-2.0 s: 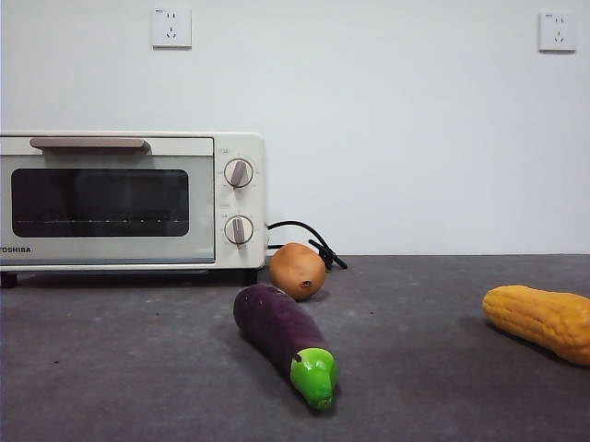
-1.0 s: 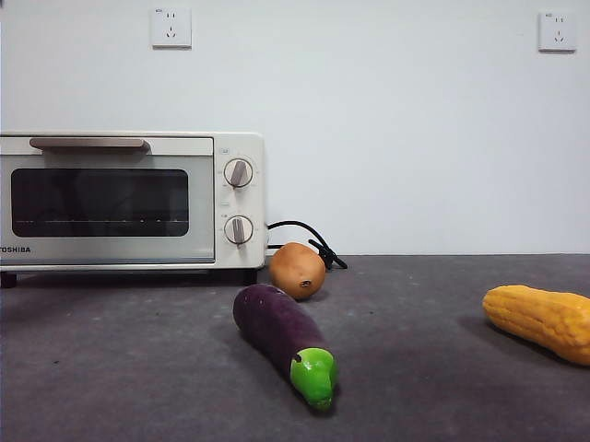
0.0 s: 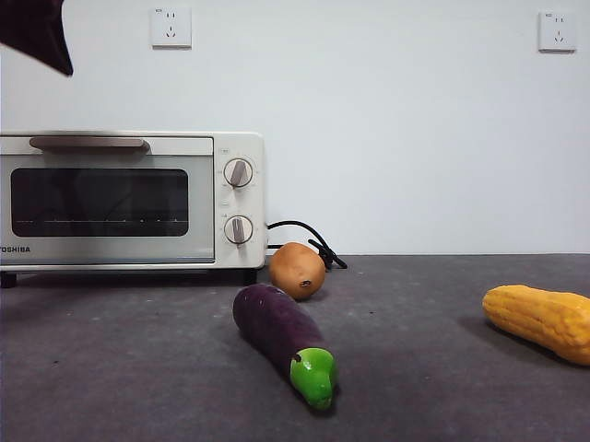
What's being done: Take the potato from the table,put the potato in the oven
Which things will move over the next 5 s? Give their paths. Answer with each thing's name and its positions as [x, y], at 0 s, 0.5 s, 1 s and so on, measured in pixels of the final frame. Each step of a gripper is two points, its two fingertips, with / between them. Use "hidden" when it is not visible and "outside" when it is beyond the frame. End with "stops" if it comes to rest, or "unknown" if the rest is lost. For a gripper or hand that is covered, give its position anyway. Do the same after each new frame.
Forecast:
oven door with glass window: [106, 200] [106, 200] [106, 200] [105, 200] [102, 204] [97, 220] [96, 238] [95, 260] [94, 270] stops
left gripper: [68, 75]/[72, 74] [64, 108]/[68, 106] [63, 124]/[67, 122] [65, 140]/[69, 139] [48, 153]/[53, 151] [21, 195]/[28, 194] [25, 232]/[33, 231] [28, 261]/[35, 260] [32, 155]/[39, 153] [13, 26]/[22, 23] outside

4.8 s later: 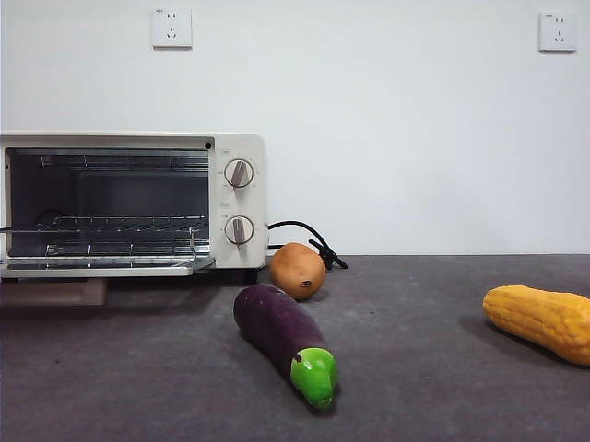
brown potato: [297, 271] [297, 271] [297, 271] [297, 271] [297, 271] [294, 213] [220, 134] [108, 68] [90, 153] [115, 169] [135, 176]
right gripper: outside outside [240, 176]/[318, 183] [249, 236]/[325, 238] [260, 280]/[332, 279] [262, 219]/[325, 220] [187, 129]/[248, 147] [71, 62]/[137, 93] [55, 154]/[121, 171] [83, 171]/[143, 185] [107, 179]/[161, 191]

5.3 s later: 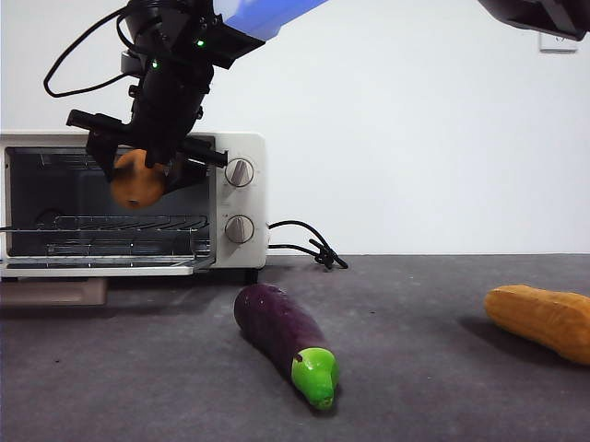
brown potato: [137, 179] [143, 178] [150, 190] [154, 196] [157, 201] stops
right gripper: [110, 182]/[163, 194] [116, 182]/[169, 193] [123, 194]/[176, 204] [127, 200]/[179, 209] [118, 206]/[185, 218] [117, 190]/[197, 203] [100, 128]/[188, 145] outside outside outside outside

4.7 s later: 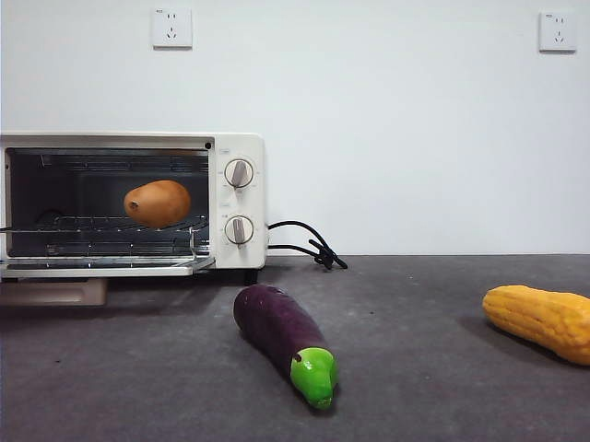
brown potato: [158, 203] [158, 203] [158, 203] [158, 203] [158, 201] [161, 195] [166, 191] [171, 194] stops
oven door with glass window: [94, 270] [94, 270] [94, 270] [94, 270] [94, 263] [95, 244] [99, 218] [104, 202] stops
left gripper: outside outside outside outside outside outside outside [9, 219]/[11, 215] outside [53, 36]/[57, 33] outside

